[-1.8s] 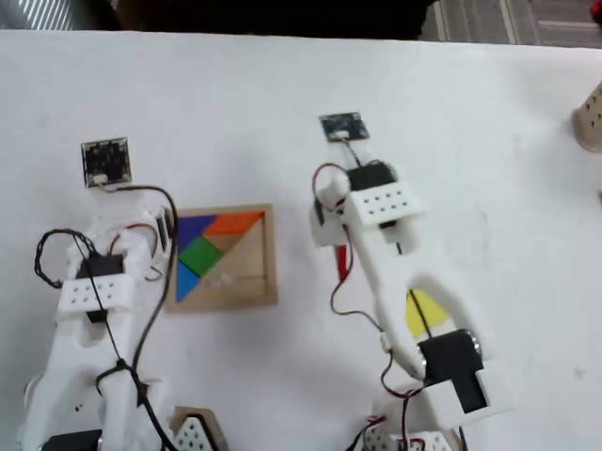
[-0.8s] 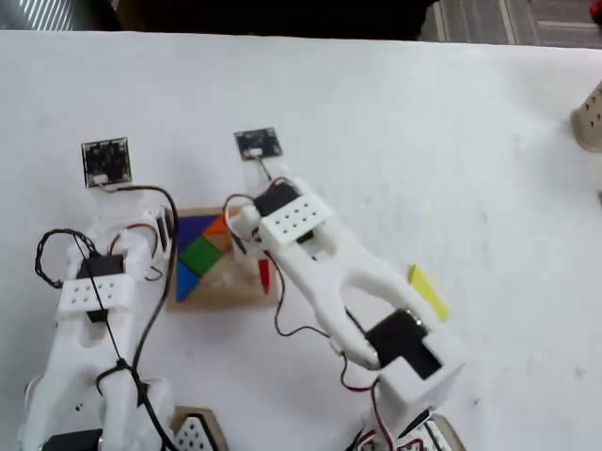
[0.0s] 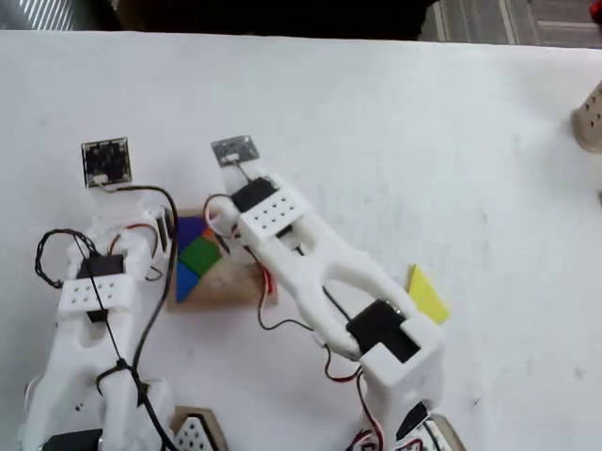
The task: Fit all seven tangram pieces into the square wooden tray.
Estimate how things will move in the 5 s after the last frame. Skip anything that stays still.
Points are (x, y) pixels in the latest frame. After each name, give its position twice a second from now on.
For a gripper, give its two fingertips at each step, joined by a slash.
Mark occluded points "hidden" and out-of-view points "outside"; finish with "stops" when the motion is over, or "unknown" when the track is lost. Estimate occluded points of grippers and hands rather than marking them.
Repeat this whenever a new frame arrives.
red triangle piece: (263, 253) (263, 253) (263, 253) (262, 253) (261, 253) hidden (251, 251) stops
left gripper: (137, 242)/(147, 241) (137, 242)/(147, 241) (159, 246)/(168, 246) (212, 257)/(221, 259) (266, 267)/(274, 271) (248, 264)/(257, 268) (226, 256)/(235, 258) (198, 254)/(208, 256) (215, 256)/(224, 259) (224, 256)/(233, 259) (213, 248)/(222, 250)
right gripper: (246, 256)/(267, 251) (296, 254)/(318, 248) (336, 258)/(358, 253) (361, 273)/(383, 269) (386, 287)/(409, 285) (391, 290)/(414, 288) stops

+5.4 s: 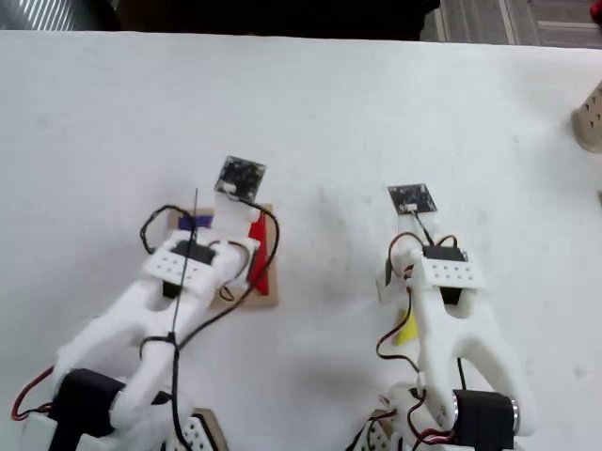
yellow triangle piece: (420, 307) (420, 307) (420, 307) (420, 307) (420, 307) (420, 307) (420, 307) (420, 307) (420, 307) (420, 313) (419, 320)
left gripper: (229, 256)/(239, 258) (226, 258)/(235, 261) (223, 280)/(231, 284) (231, 266)/(240, 269) (205, 259)/(214, 261) (168, 253)/(178, 254) stops
right gripper: (389, 294)/(412, 292) (389, 294)/(412, 292) (389, 294)/(412, 292) (389, 294)/(412, 292) (390, 295)/(412, 293) (405, 297)/(428, 296) (429, 300)/(455, 300) (405, 301)/(436, 302) (390, 310)/(425, 310) (394, 314)/(429, 315) (402, 317)/(437, 319)

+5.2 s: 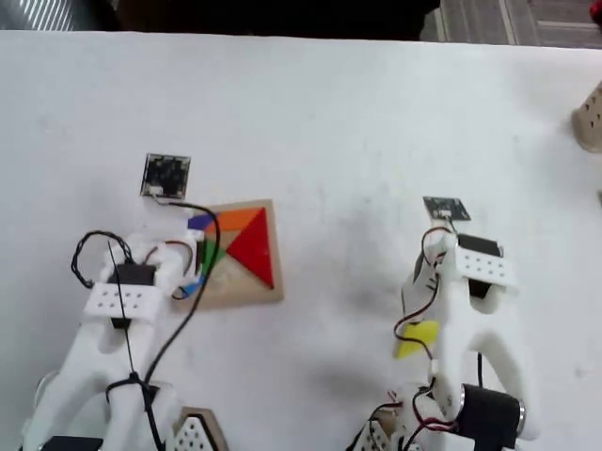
yellow triangle piece: (419, 322) (416, 324) (414, 326) (412, 328) (403, 308) (341, 272) (271, 257) (255, 257) hidden (205, 285) (206, 285)
left gripper: (170, 251)/(180, 252) (170, 251)/(180, 252) (170, 251)/(180, 252) (170, 251)/(180, 252) (163, 250)/(173, 250) (134, 247)/(143, 246) (88, 254)/(97, 251) (56, 260)/(64, 255) (25, 269)/(33, 263) outside outside
right gripper: (405, 319)/(440, 321) (401, 321)/(433, 321) (397, 323)/(427, 321) (399, 324)/(419, 322) (397, 303)/(407, 302) (336, 273)/(346, 268) (270, 262)/(275, 254) (249, 266)/(253, 256) (225, 278)/(227, 268) (210, 287)/(212, 277) (205, 294)/(208, 279)

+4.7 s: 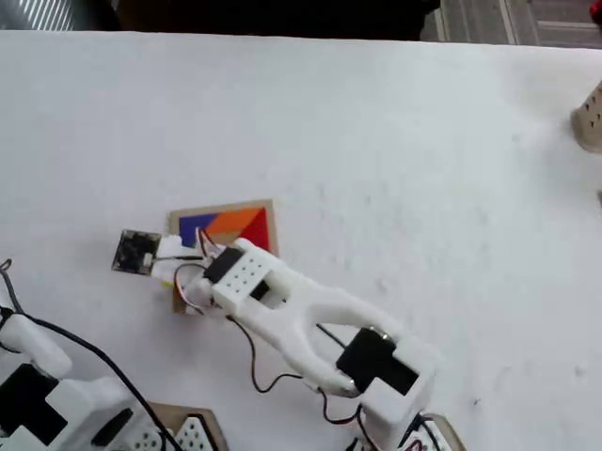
yellow triangle piece: (205, 285) (207, 285) (207, 285) (207, 285) (207, 285) (208, 284) (213, 278) (218, 265) (220, 257) (220, 257) (230, 269)
left gripper: outside outside outside (47, 260)/(56, 254) (88, 260)/(97, 257) (139, 275)/(148, 277) (179, 284)/(188, 287) (178, 267)/(188, 269) (162, 251)/(171, 251) (165, 244)/(174, 244) (184, 255)/(193, 255)
right gripper: (207, 290)/(209, 280) (204, 296)/(208, 278) (235, 283)/(241, 264) (324, 288)/(337, 274) (397, 295)/(414, 290) (395, 292)/(409, 287) stops

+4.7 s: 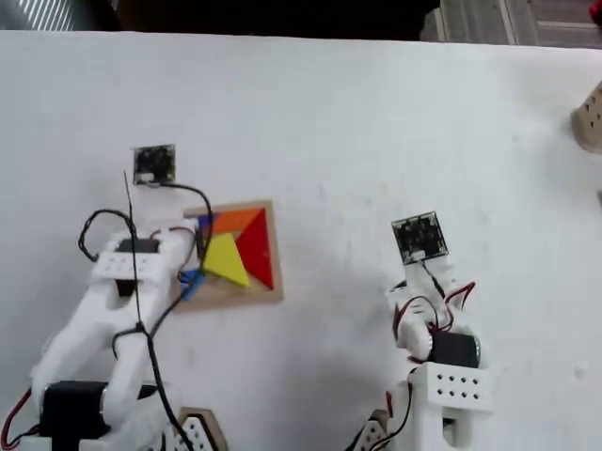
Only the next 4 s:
yellow triangle piece: (220, 257) (236, 276) (236, 276) hidden (227, 281) stops
left gripper: (170, 248)/(180, 248) (193, 259)/(202, 260) (208, 257)/(217, 259) (243, 271)/(252, 273) (216, 263)/(226, 265) (192, 266)/(201, 266) (168, 269)/(176, 267) (152, 282)/(161, 280) (150, 300)/(160, 299)
right gripper: (394, 289)/(405, 286) (394, 289)/(405, 286) (394, 289)/(405, 286) (394, 289)/(405, 286) (394, 289)/(405, 286) (384, 295)/(395, 291) (375, 301)/(385, 297) (370, 311)/(380, 307) (370, 319)/(380, 314)

